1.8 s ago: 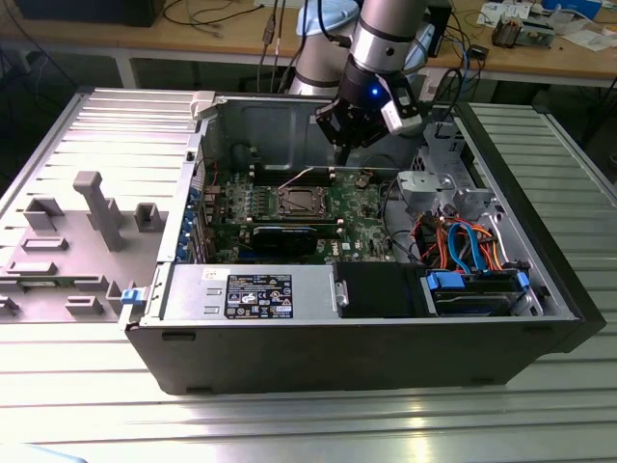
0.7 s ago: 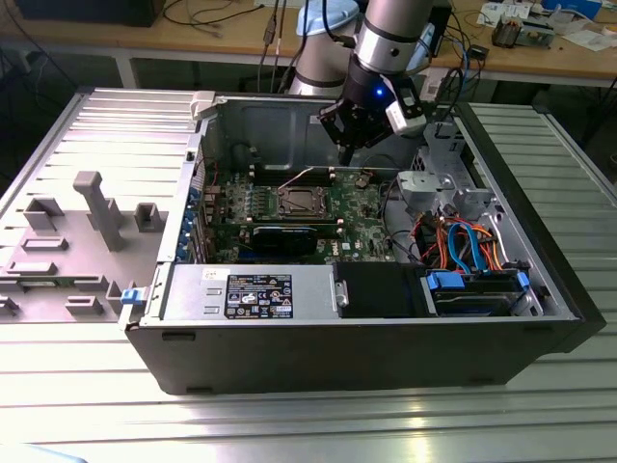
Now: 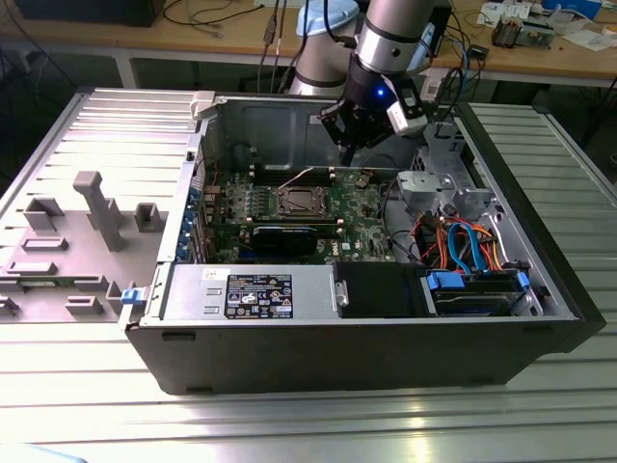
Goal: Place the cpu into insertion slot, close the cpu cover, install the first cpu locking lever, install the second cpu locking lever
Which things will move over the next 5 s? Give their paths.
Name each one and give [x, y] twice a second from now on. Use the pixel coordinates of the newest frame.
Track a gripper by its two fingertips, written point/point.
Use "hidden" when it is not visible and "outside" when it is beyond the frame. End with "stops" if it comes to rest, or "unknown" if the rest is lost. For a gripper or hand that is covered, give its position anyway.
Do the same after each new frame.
gripper: [345, 163]/[345, 163] [345, 163]/[345, 163] [342, 163]/[341, 163] [334, 163]/[333, 163] [330, 162]/[330, 162] [330, 157]/[330, 157] [331, 156]/[330, 156] [322, 156]/[322, 156] [303, 156]/[303, 156] [299, 156]/[299, 156] [299, 159]/[299, 159]

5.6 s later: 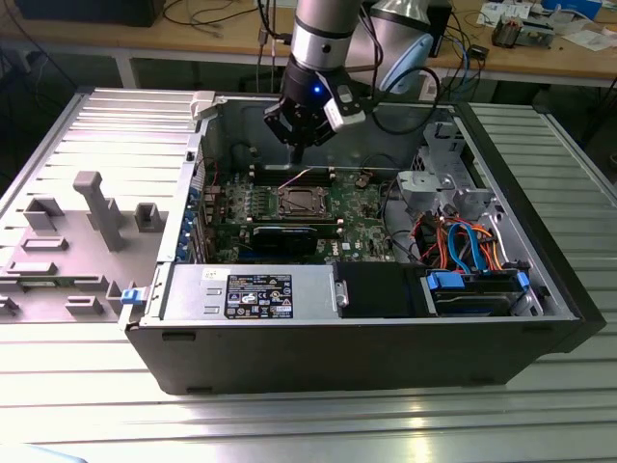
gripper: [297, 161]/[297, 161] [296, 162]/[295, 162] [293, 162]/[293, 162] [290, 163]/[289, 163] [288, 164]/[287, 164] [287, 167]/[287, 167] [287, 169]/[287, 169] [287, 172]/[287, 172] [287, 174]/[287, 174] [288, 177]/[288, 177] [291, 179]/[291, 179]

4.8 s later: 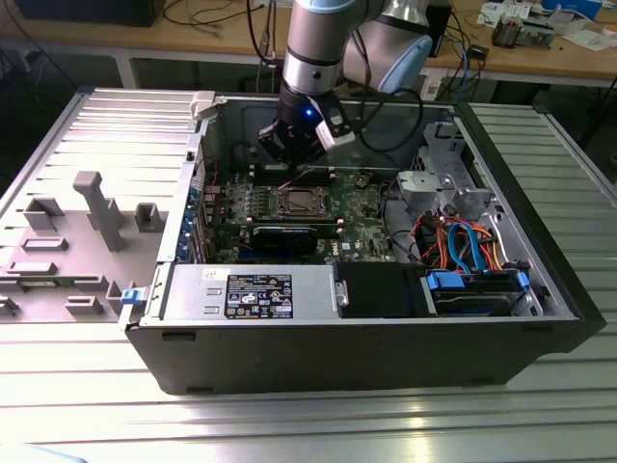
gripper: [290, 178]/[290, 178] [293, 180]/[293, 180] [296, 183]/[296, 183] [298, 185]/[298, 185] [302, 187]/[301, 187] [305, 189]/[304, 189] [309, 188]/[309, 188] [310, 185]/[310, 185] [310, 178]/[310, 178] [311, 182]/[311, 182] [311, 188]/[311, 188]

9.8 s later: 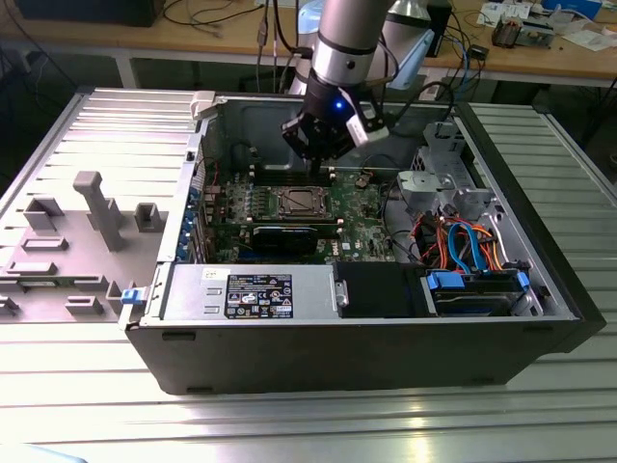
gripper: [313, 175]/[312, 175] [313, 173]/[312, 173] [313, 173]/[313, 173] [319, 173]/[319, 173] [323, 174]/[323, 174] [328, 174]/[327, 174] [331, 174]/[331, 174] [331, 174]/[331, 174] [326, 176]/[326, 176] stops

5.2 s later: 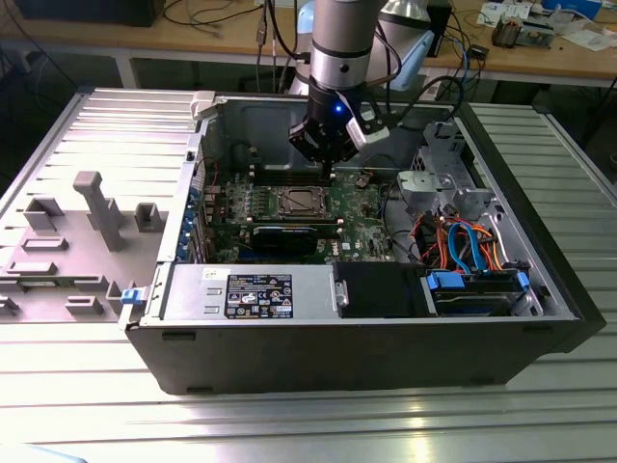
gripper: [325, 177]/[325, 177] [325, 176]/[325, 176] [325, 175]/[324, 175] [324, 174]/[324, 174] [322, 172]/[322, 172] [320, 174]/[319, 174] [320, 179]/[320, 179] [320, 182]/[320, 182] [320, 184]/[320, 184] [320, 187]/[320, 187] [319, 191]/[319, 191]

